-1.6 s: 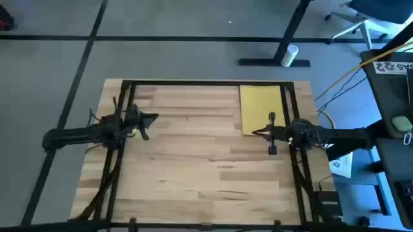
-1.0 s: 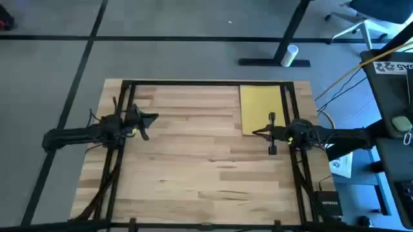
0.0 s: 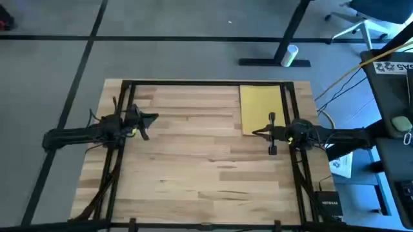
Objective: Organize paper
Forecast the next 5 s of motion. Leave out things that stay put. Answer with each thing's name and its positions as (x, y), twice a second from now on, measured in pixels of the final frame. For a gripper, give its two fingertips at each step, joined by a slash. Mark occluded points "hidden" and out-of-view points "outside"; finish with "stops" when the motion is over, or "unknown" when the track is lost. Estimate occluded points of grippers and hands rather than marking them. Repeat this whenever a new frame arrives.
right gripper: (252, 132)/(252, 133) (253, 134)/(254, 135) (254, 136)/(255, 137) (256, 137)/(256, 139) (255, 135)/(256, 137) (258, 117)/(257, 119) (253, 115)/(252, 116) (244, 110)/(244, 112) (244, 118)/(244, 120) (247, 126)/(247, 128) (249, 128)/(249, 130)

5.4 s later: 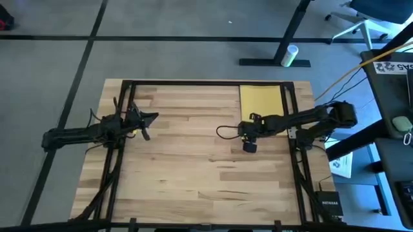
yellow paper sheet: (263, 110) (263, 110) (263, 110) (263, 111) (261, 111) (251, 116) (241, 120) (236, 123) (234, 123) (232, 123) (230, 122)
right gripper: (248, 128)/(248, 130) (248, 128)/(248, 130) (247, 127)/(247, 129) (247, 128)/(247, 130) (245, 127)/(245, 129) (235, 127)/(235, 129) (224, 127)/(223, 129) (215, 123)/(215, 125) (216, 117)/(215, 119) (221, 111)/(221, 113) (227, 106)/(226, 108)

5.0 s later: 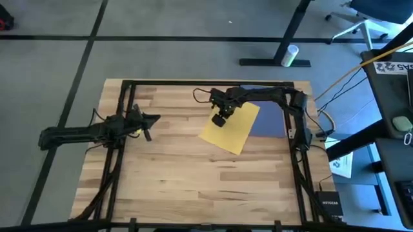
yellow paper sheet: (230, 122) (227, 122) (227, 122) (227, 122) (227, 122) (226, 121) (219, 119) (201, 114) (185, 113) (181, 114) (181, 114)
left gripper: (161, 115)/(161, 117) (163, 116)/(163, 118) (174, 116)/(174, 118) (195, 116)/(195, 118) (212, 116)/(212, 118) (213, 118)/(212, 120) (210, 118)/(210, 120) (193, 118)/(193, 120) (177, 120)/(177, 122) (180, 116)/(180, 118) (187, 129)/(186, 131)
right gripper: (227, 106)/(226, 108) (222, 103)/(222, 105) (228, 107)/(227, 109) (240, 115)/(239, 117) (250, 114)/(249, 116) (252, 114)/(251, 116) stops

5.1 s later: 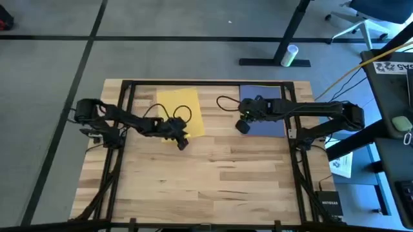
yellow paper sheet: (181, 114) (172, 115) (166, 115) (163, 115) (163, 115) (162, 115) (161, 114) stops
left gripper: (188, 133)/(187, 135) (179, 135)/(179, 137) (172, 136)/(171, 138) (164, 136)/(163, 138) (157, 137)/(156, 139) (156, 137)/(156, 139) (157, 137)/(157, 139) (158, 137)/(157, 139) (158, 136)/(158, 138) (171, 135)/(170, 137) (183, 130)/(183, 132)
right gripper: (253, 114)/(252, 116) (253, 114)/(252, 116) (253, 114)/(252, 116) (253, 114)/(252, 116) (253, 114)/(252, 116) (253, 114)/(252, 116) (253, 114)/(252, 116) (253, 114)/(252, 116) (253, 115)/(252, 117) (252, 123)/(251, 125) (253, 131)/(253, 133)

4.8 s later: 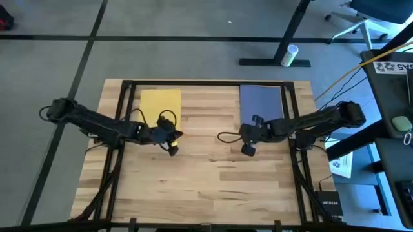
blue paper sheet: (262, 110) (262, 110) (262, 110) (262, 111) (261, 111) (261, 111) (261, 111) (261, 111) (250, 119) (237, 128) (231, 133)
right gripper: (253, 130)/(252, 132) (254, 132)/(253, 134) (252, 131)/(251, 133) (251, 132)/(250, 134) (250, 132)/(249, 134) (245, 130)/(245, 132) (245, 131)/(244, 133) (245, 132)/(245, 134) (239, 136)/(238, 138) (230, 141)/(230, 143) (230, 143)/(230, 145)

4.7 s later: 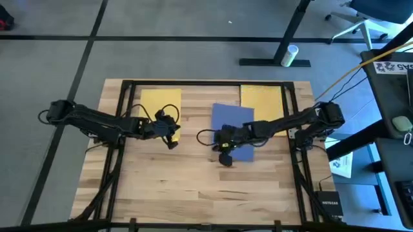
blue paper sheet: (232, 132) (231, 133) (229, 134) (228, 135) (228, 136) (221, 146) (212, 154) (196, 164) (179, 173) (162, 175) (155, 175)
left gripper: (181, 126)/(180, 128) (191, 130)/(190, 132) (201, 134)/(201, 136) (214, 138)/(213, 140) (217, 139)/(216, 141) (211, 150)/(211, 151) (202, 158)/(202, 160) (187, 168)/(186, 170) (170, 178)/(169, 179) (153, 182)/(152, 183) (145, 182)/(144, 183)
right gripper: (227, 143)/(227, 145) (231, 142)/(231, 144) (235, 142)/(235, 144) (248, 137)/(248, 139) (260, 131)/(259, 133) stops

